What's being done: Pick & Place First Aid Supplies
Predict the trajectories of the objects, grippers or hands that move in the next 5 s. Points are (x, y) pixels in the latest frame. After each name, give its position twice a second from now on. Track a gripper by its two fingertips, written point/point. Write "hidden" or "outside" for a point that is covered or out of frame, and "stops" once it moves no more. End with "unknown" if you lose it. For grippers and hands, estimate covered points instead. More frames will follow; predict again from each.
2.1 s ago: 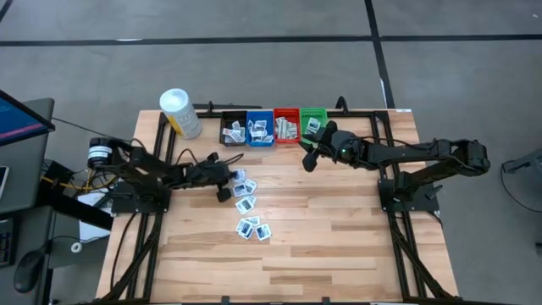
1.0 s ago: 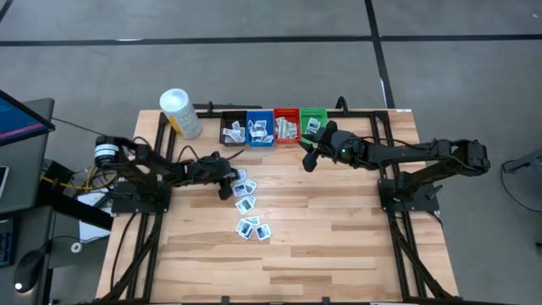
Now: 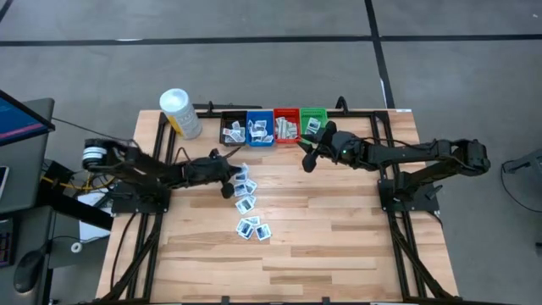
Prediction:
blue and white packet: (244, 169) (249, 165) (253, 165) (252, 165) (253, 164) (255, 164) (254, 164) (254, 164) (254, 163) (258, 160) (277, 145)
robot's left gripper: (241, 169)/(241, 169) (247, 167)/(247, 167) (251, 165)/(251, 166) (250, 164)/(250, 165) (251, 165)/(251, 165) (252, 165)/(252, 165) (252, 165)/(252, 165) (252, 165)/(252, 166) (252, 166)/(252, 167) (247, 156)/(250, 162) (238, 155)/(242, 162)
robot's right gripper: (297, 141)/(300, 136) (283, 148)/(286, 143) (261, 164)/(262, 159) (255, 171)/(256, 165) (256, 168)/(257, 163) (257, 165)/(257, 164) (255, 168)/(255, 168) (255, 169)/(255, 166) (255, 167)/(256, 166) (258, 166)/(258, 166) (276, 149)/(276, 149)

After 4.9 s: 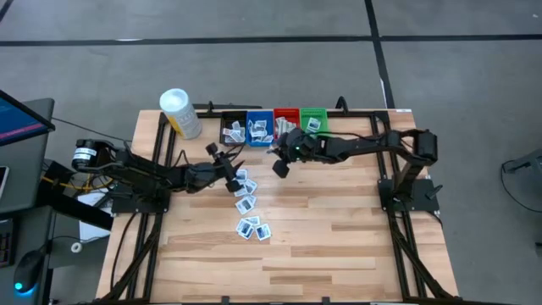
blue and white packet: (271, 148) (303, 132) (312, 128) stops
robot's left gripper: (240, 153)/(244, 160) (236, 159)/(239, 166) (237, 160)/(240, 167) (237, 161)/(240, 167) (237, 165)/(239, 172) (234, 179)/(234, 186) (234, 176)/(234, 183) (237, 175)/(236, 182) (239, 175)/(239, 182) (236, 175)/(237, 181) (237, 180)/(237, 180)
robot's right gripper: (272, 153)/(272, 153) (301, 138)/(301, 138) (312, 133)/(312, 133) (312, 132)/(313, 131) (309, 131)/(313, 128) (303, 134)/(308, 130) stops

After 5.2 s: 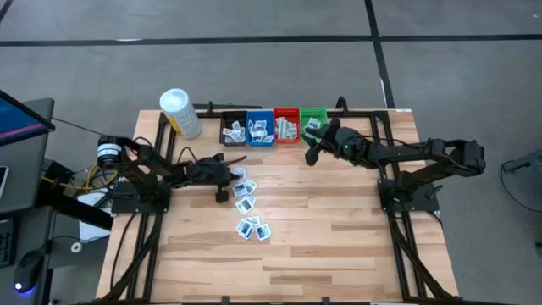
blue and white packet: (239, 174) (244, 169) (252, 175) (260, 181) (274, 185) (281, 183) (281, 181) (283, 181) (285, 181) (287, 171) (289, 161)
robot's left gripper: (239, 178)/(239, 178) (244, 172)/(244, 172) (249, 188)/(249, 188) (255, 188)/(255, 188) (271, 188)/(271, 188) (277, 183)/(277, 184) (276, 178)/(276, 178) (279, 182)/(278, 183) (279, 180)/(279, 181) (280, 170)/(280, 172) (255, 157)/(256, 163)
robot's right gripper: (301, 135)/(305, 131) (293, 146)/(296, 140) (289, 170)/(290, 163) (288, 178)/(287, 171) (288, 181)/(287, 173) (288, 184)/(287, 176) (289, 189)/(288, 181) (288, 186)/(287, 178) (288, 179)/(288, 178) (288, 177)/(288, 177) (302, 143)/(302, 143)

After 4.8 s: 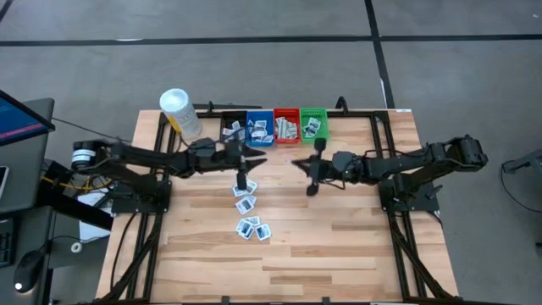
blue and white packet: (289, 161) hidden hidden (290, 175) (288, 197) (289, 207) (288, 206) (287, 190) (302, 138) (314, 114) (316, 119)
robot's left gripper: (266, 153)/(267, 159) (246, 166)/(247, 171) (242, 171)/(243, 176) (243, 173)/(243, 178) (242, 167)/(243, 173) (241, 153)/(242, 158) (241, 144)/(242, 150) (238, 136)/(240, 142) (233, 128)/(235, 134) (232, 125)/(234, 130) (238, 125)/(240, 130)
robot's right gripper: (291, 165)/(291, 165) (315, 131)/(315, 131) (318, 132)/(318, 132) (296, 172)/(296, 172) (293, 194)/(293, 194) (294, 203)/(294, 203) (294, 208)/(294, 208) (292, 189)/(292, 189) (301, 140)/(301, 140) (317, 117)/(317, 117) (325, 113)/(325, 113)

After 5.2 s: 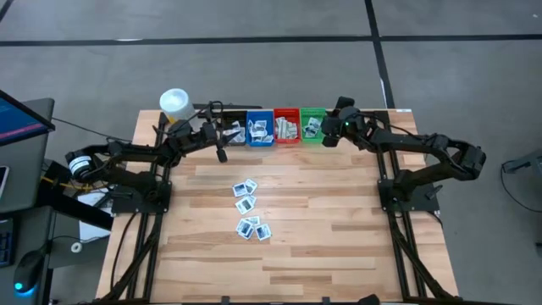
blue and white packet: (240, 190) (240, 190) (240, 190) (241, 190) (241, 190) (242, 190) (244, 191) (252, 196) (262, 203) stops
robot's left gripper: (238, 126)/(240, 131) (240, 142)/(241, 146) (240, 181)/(240, 185) (236, 193)/(238, 198) (243, 190)/(244, 195) (243, 189)/(245, 194) (245, 194)/(245, 195) (248, 188)/(248, 188) (259, 206)/(259, 206) stops
robot's right gripper: (323, 116)/(325, 113) (312, 137)/(314, 131) (298, 166)/(298, 160) (296, 200)/(294, 194) (299, 214)/(297, 208) (299, 214)/(297, 208) (298, 214)/(296, 208) (297, 210)/(295, 204) (283, 209)/(281, 204) (268, 207)/(267, 201) (269, 202)/(268, 197)

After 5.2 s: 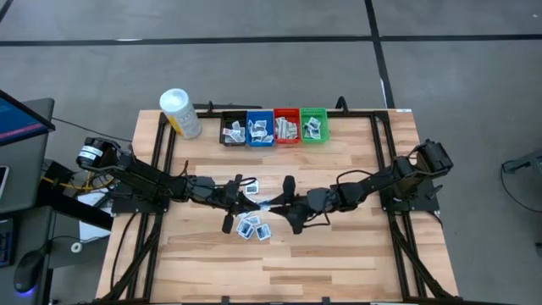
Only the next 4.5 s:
blue and white packet: (263, 205) (263, 204) (279, 171) (290, 157) (300, 142) (311, 128) stops
robot's left gripper: (260, 208)/(260, 208) (260, 207)/(260, 207) (260, 190)/(261, 196) (256, 198)/(257, 205) (255, 200)/(255, 207) (253, 199)/(254, 205) (245, 201)/(246, 207) stops
robot's right gripper: (269, 209)/(267, 204) (267, 207)/(267, 207) (278, 177)/(278, 177) (303, 135)/(303, 135) (311, 124)/(312, 123) (306, 131)/(310, 126) (279, 181)/(279, 175) (278, 217)/(275, 211) (268, 233)/(263, 220) (265, 240)/(259, 228)

